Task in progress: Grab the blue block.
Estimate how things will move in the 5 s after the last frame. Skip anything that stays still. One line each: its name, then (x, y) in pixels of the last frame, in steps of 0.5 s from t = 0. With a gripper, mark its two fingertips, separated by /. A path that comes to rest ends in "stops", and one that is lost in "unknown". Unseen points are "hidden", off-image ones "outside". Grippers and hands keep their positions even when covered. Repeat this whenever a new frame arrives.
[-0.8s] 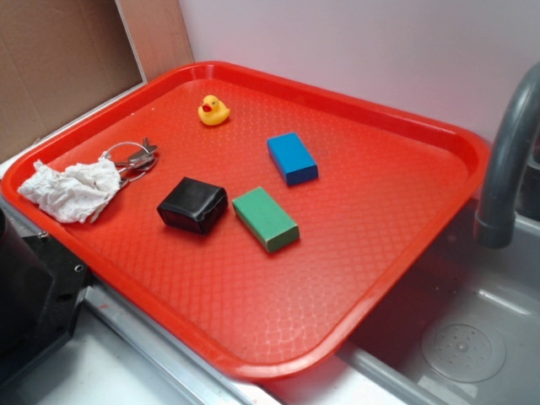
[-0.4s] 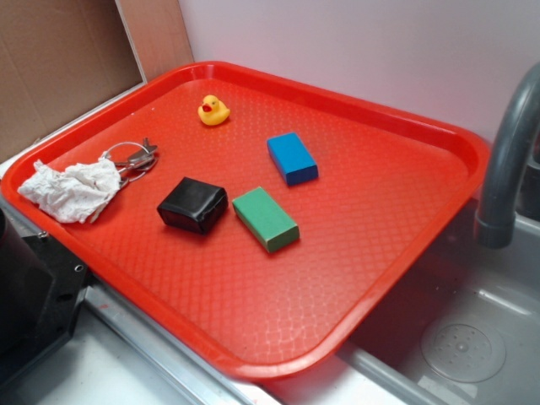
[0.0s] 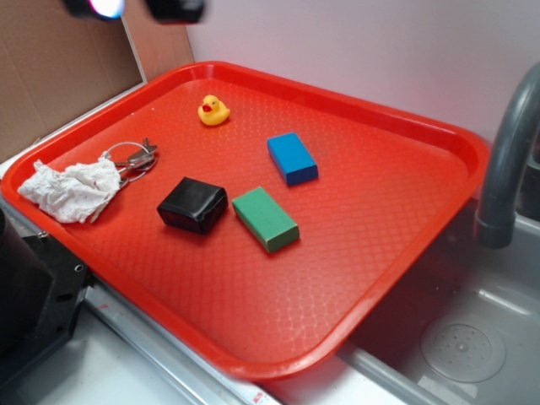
blue block: (292, 159) (292, 159) (292, 159) (292, 159) (292, 159) (292, 159) (286, 158) (281, 159) (277, 160) (233, 117) (161, 47)
black robot gripper: (105, 18)/(165, 22) (148, 44)/(216, 38) (186, 68)/(256, 58) (211, 90)/(279, 84) (228, 116)/(291, 114) (245, 142)/(303, 137) (250, 161)/(305, 156) (254, 169)/(301, 164) (256, 167)/(297, 164) (214, 122)/(255, 120) (145, 50)/(186, 49)

